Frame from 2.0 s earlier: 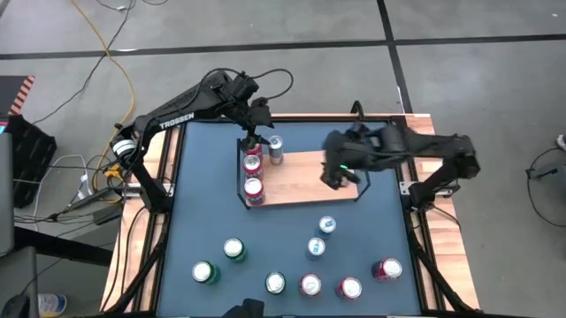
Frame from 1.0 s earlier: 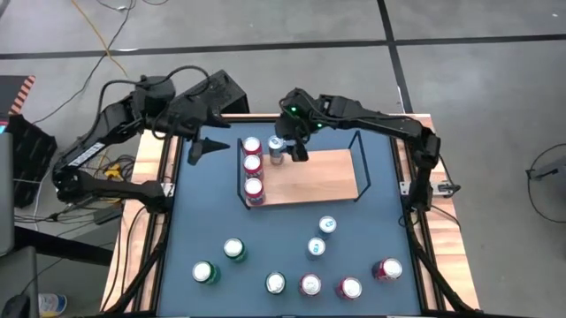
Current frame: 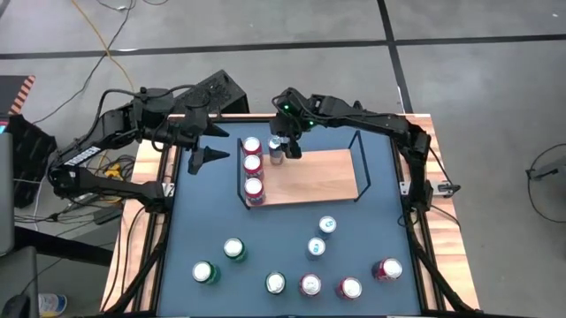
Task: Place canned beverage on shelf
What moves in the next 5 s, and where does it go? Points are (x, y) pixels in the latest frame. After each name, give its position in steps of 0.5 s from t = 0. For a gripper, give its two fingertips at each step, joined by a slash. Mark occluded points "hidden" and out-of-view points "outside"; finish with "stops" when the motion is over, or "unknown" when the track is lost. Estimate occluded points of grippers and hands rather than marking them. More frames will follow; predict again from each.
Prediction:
robot's right gripper: (273, 149)/(271, 131) (272, 153)/(271, 136) (272, 153)/(273, 137) (270, 153)/(273, 138) (267, 151)/(273, 138) (266, 148)/(275, 136) (265, 148)/(275, 137) (264, 148)/(276, 139) (262, 144)/(274, 135) (265, 151)/(269, 134) (272, 154)/(270, 138)

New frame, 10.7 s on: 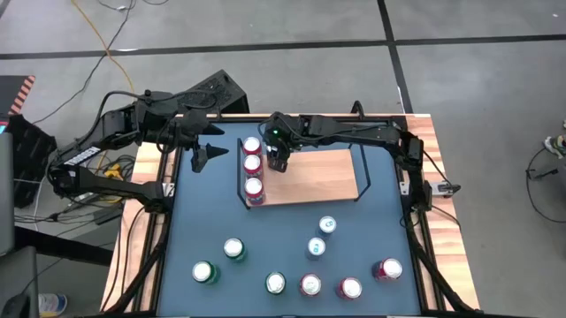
robot's left gripper: (225, 133)/(229, 150) (225, 133)/(229, 150) (225, 133)/(229, 150) (225, 133)/(229, 149) (225, 132)/(229, 148) (225, 132)/(229, 148) (241, 137)/(243, 154) (297, 177)/(296, 196) (327, 204)/(326, 223) (335, 209)/(335, 228) (331, 211)/(330, 229)
robot's right gripper: (269, 154)/(273, 142) (269, 155)/(272, 143) (269, 155)/(272, 142) (270, 156)/(273, 141) (267, 155)/(271, 138) (268, 145)/(273, 127) (331, 137)/(339, 117) (376, 144)/(386, 126) (367, 160)/(379, 142) stops

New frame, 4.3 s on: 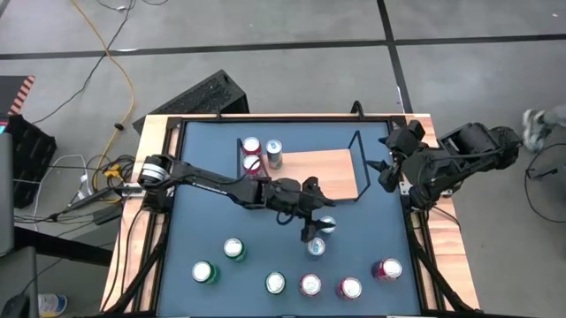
slim silver-blue can: (325, 228) (325, 228) (325, 228) (325, 227) (319, 218) (312, 206) (301, 192) (273, 170) (276, 177) stops
robot's left gripper: (336, 207)/(336, 226) (331, 210)/(330, 228) (332, 218)/(330, 235) (332, 216)/(331, 232) (332, 216)/(331, 230) (337, 211)/(334, 225) (303, 179)/(299, 195) (276, 159)/(275, 174) (281, 165)/(279, 179) stops
robot's right gripper: (367, 161)/(378, 142) (367, 161)/(378, 142) (367, 161)/(378, 142) (367, 161)/(378, 143) (367, 161)/(378, 142) (368, 161)/(378, 141) (370, 157)/(381, 138) (369, 152)/(382, 133) stops

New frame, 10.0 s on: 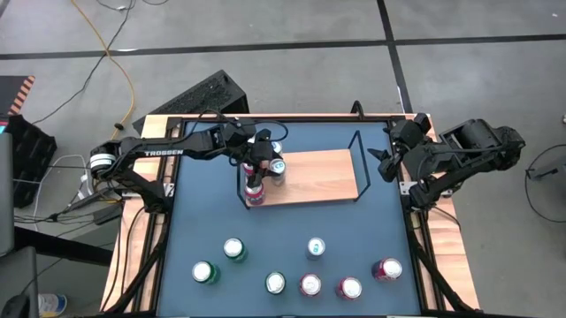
robot's left gripper: (283, 160)/(281, 173) (283, 160)/(281, 173) (281, 161)/(279, 175) (279, 162)/(277, 176) (278, 160)/(276, 175) (279, 161)/(277, 176) (278, 160)/(277, 177) (278, 158)/(277, 177) (278, 158)/(277, 177) (279, 150)/(280, 169) (284, 125)/(284, 147)
robot's right gripper: (369, 148)/(383, 131) (369, 148)/(383, 131) (369, 148)/(383, 131) (369, 149)/(383, 132) (369, 151)/(382, 133) (369, 151)/(382, 133) (369, 151)/(382, 133) (369, 151)/(382, 133) (369, 151)/(382, 134) (369, 151)/(382, 134) (347, 152)/(359, 132)

